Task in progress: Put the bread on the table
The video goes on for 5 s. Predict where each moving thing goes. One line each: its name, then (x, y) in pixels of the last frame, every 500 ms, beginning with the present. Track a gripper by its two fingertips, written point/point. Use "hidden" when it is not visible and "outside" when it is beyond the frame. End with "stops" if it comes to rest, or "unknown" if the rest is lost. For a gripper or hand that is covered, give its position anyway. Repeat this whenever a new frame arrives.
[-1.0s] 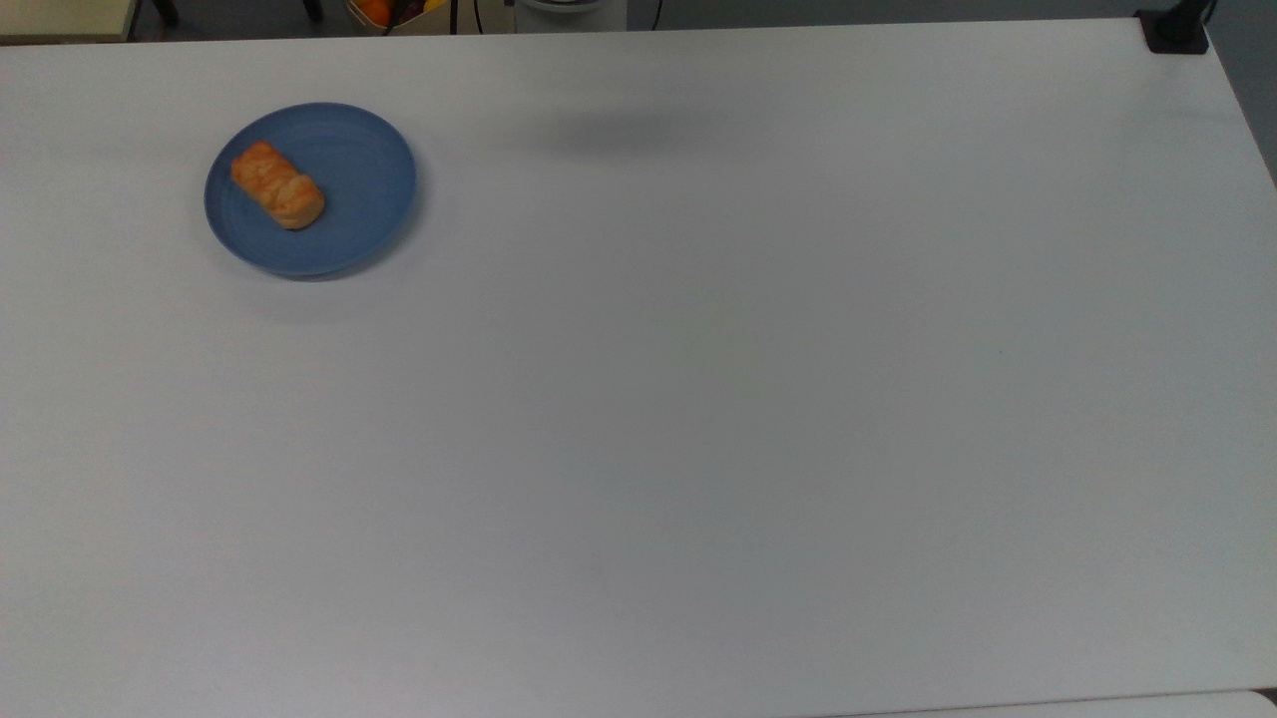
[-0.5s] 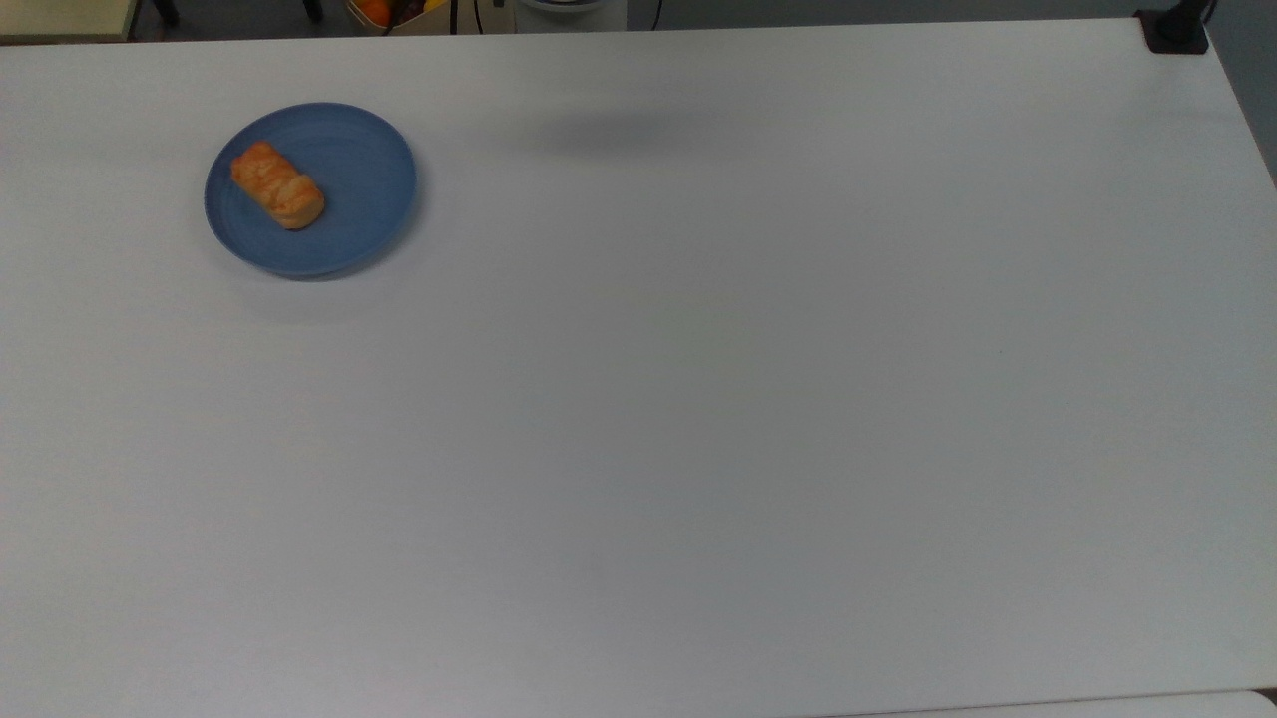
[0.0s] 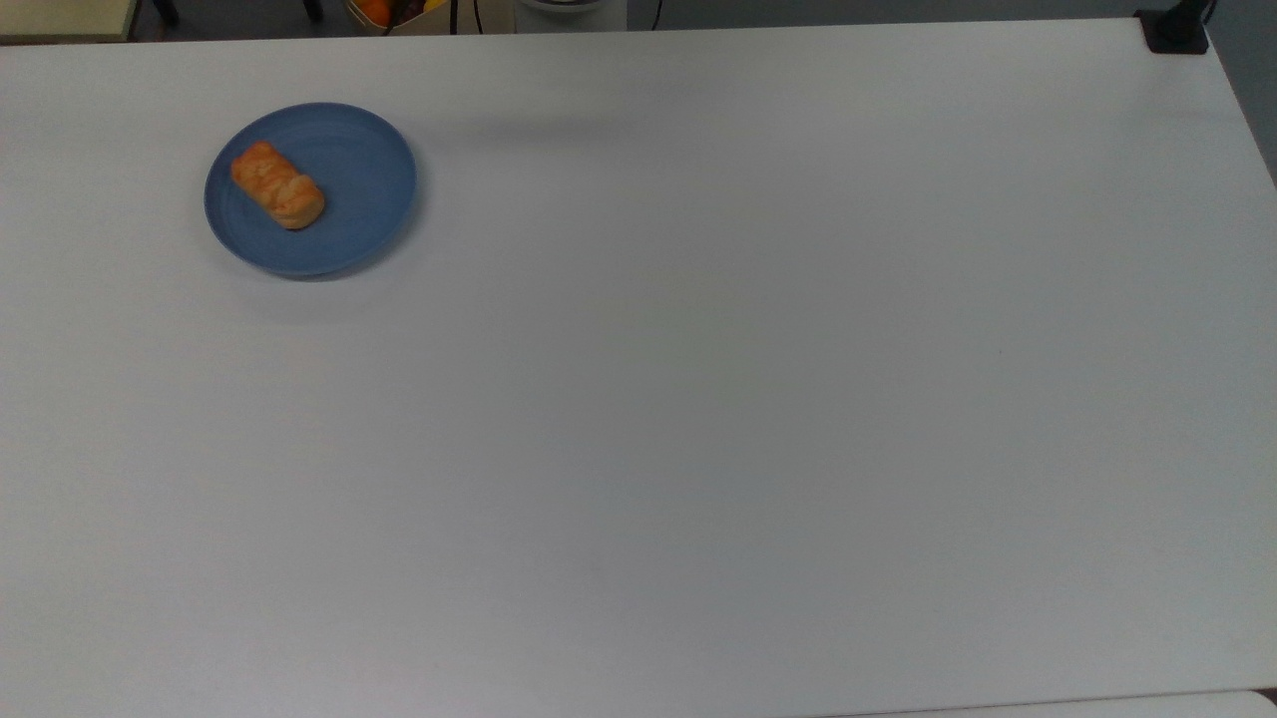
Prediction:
golden bread roll: (277, 185) (277, 185) (277, 185) (277, 185) (277, 185) (277, 184) (277, 182) (322, 162) (534, 179) (724, 160) (841, 133)
gripper: outside (225, 32)/(328, 11) (191, 94)/(281, 64) (195, 155)/(278, 126) (219, 187)/(294, 158) (249, 190)/(286, 176) (257, 180)/(282, 175) (305, 147)/(329, 147) (516, 165)/(539, 166) (705, 150)/(728, 149) (825, 125)/(846, 123)

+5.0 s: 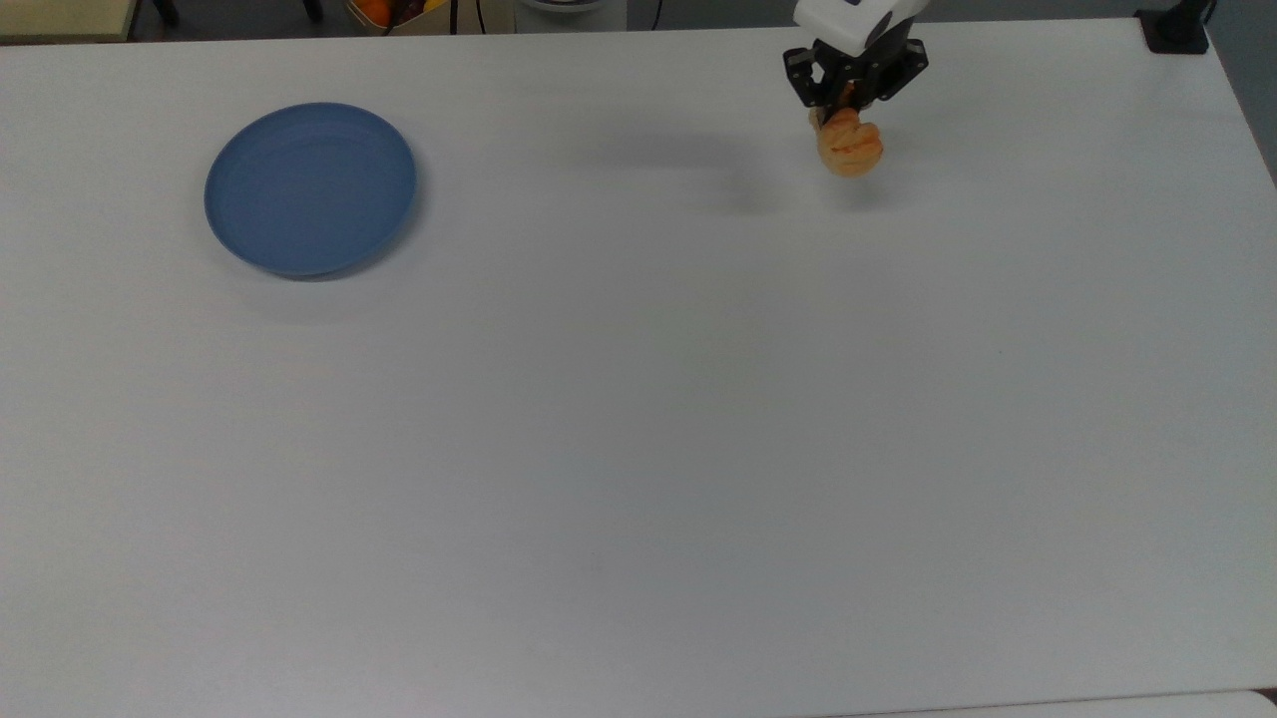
golden bread roll: (846, 132) (897, 148) (932, 141) (943, 161) (952, 155) stops
gripper: (828, 125)/(850, 123) (883, 141)/(905, 139) (912, 130)/(935, 128) (924, 155)/(948, 153) (937, 145)/(963, 144) (918, 143)/(981, 141) (915, 135)/(992, 133) (906, 106)/(987, 98) (772, 99)/(863, 93) (547, 64)/(653, 67) (371, 14)/(479, 27)

